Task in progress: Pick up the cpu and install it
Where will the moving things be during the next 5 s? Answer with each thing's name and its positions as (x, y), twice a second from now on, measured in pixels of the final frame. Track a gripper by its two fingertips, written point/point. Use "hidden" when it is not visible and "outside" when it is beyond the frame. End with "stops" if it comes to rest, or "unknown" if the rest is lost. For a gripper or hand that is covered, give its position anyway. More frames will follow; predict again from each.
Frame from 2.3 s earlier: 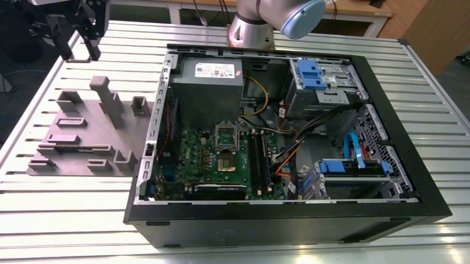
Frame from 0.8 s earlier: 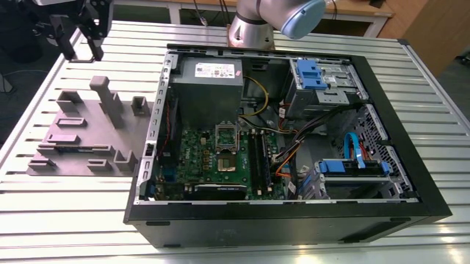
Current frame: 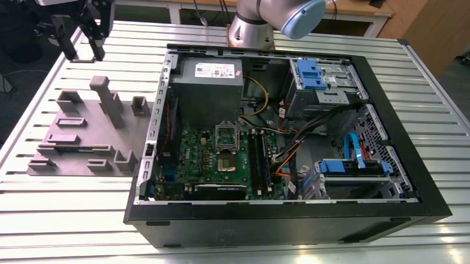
square silver CPU chip: (83, 56) (84, 56) (85, 56) (86, 57) (87, 57) (87, 57) (88, 57) (91, 57) (93, 57) (96, 57) (99, 57)
gripper: (99, 59)/(75, 59) (100, 59)/(75, 59) (101, 59)/(76, 59) (102, 59)/(78, 59) (103, 59)/(79, 59) (103, 59)/(79, 59) (104, 59)/(79, 59) (106, 59)/(82, 59) (109, 60)/(85, 59) (111, 60)/(87, 59) (113, 60)/(89, 59)

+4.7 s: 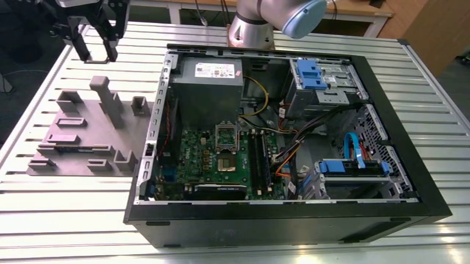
square silver CPU chip: (97, 57) (101, 58) (106, 58) (113, 58) (120, 58) (127, 59) (132, 60) (136, 63) (140, 66) (157, 68) (175, 68)
gripper: (112, 60)/(88, 59) (115, 60)/(91, 59) (119, 60)/(94, 60) (121, 60)/(97, 60) (127, 60)/(103, 60) (139, 61)/(115, 61) (150, 62)/(126, 61) (150, 66)/(126, 65) (153, 69)/(129, 69) (167, 70)/(143, 69) (187, 71)/(164, 70)

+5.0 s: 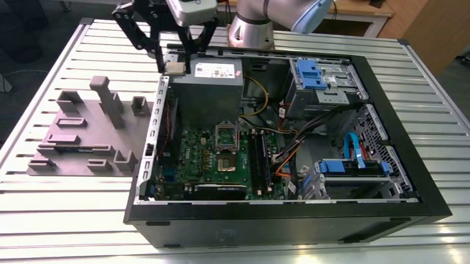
square silver CPU chip: (175, 68) (185, 69) (194, 69) (203, 70) (213, 70) (219, 73) (224, 75) (229, 78) stops
gripper: (187, 71)/(164, 70) (199, 71)/(175, 71) (207, 71)/(184, 71) (215, 72)/(192, 71) (226, 72)/(203, 72) (234, 73)/(211, 72) (235, 78)/(212, 78) (242, 80)/(219, 79) stops

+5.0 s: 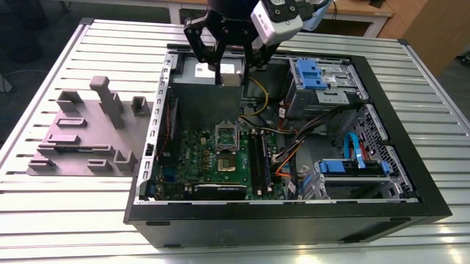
square silver CPU chip: (231, 80) (231, 82) (231, 83) (231, 84) (231, 84) (231, 85) (230, 86) (230, 88) stops
gripper: (243, 82)/(220, 81) (243, 83)/(220, 83) (242, 85)/(220, 84) (242, 85)/(220, 85) (242, 86)/(220, 85) (242, 86)/(220, 86) (242, 88)/(220, 88) (242, 90)/(220, 90) stops

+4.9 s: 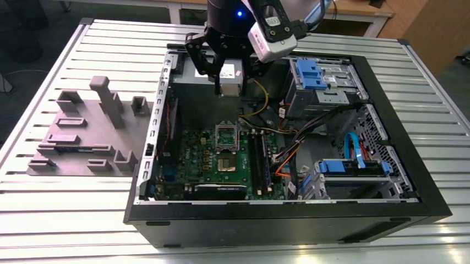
square silver CPU chip: (230, 90) (229, 93) (229, 96) (228, 98) (227, 101) (227, 106) (226, 110) (226, 116) (226, 121) (227, 125) (227, 126)
gripper: (241, 92)/(220, 92) (241, 93)/(219, 93) (240, 97)/(219, 96) (239, 100)/(218, 99) (238, 103)/(217, 102) (238, 107)/(217, 106) (237, 112)/(217, 111) (237, 117)/(217, 117) (238, 123)/(217, 123) (238, 126)/(217, 126) (237, 129)/(218, 128)

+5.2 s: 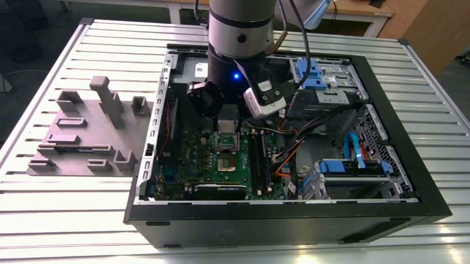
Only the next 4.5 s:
square silver CPU chip: (227, 127) (227, 127) (227, 127) (227, 128) (226, 129) (226, 130) (227, 133) (228, 136) (229, 139) (229, 144)
gripper: (237, 129)/(218, 128) (237, 129)/(218, 128) (237, 129)/(218, 128) (237, 129)/(218, 129) (237, 129)/(218, 129) (237, 131)/(218, 131) (238, 136)/(218, 136) (240, 138)/(220, 137) (240, 140)/(221, 140) (240, 145)/(221, 145)

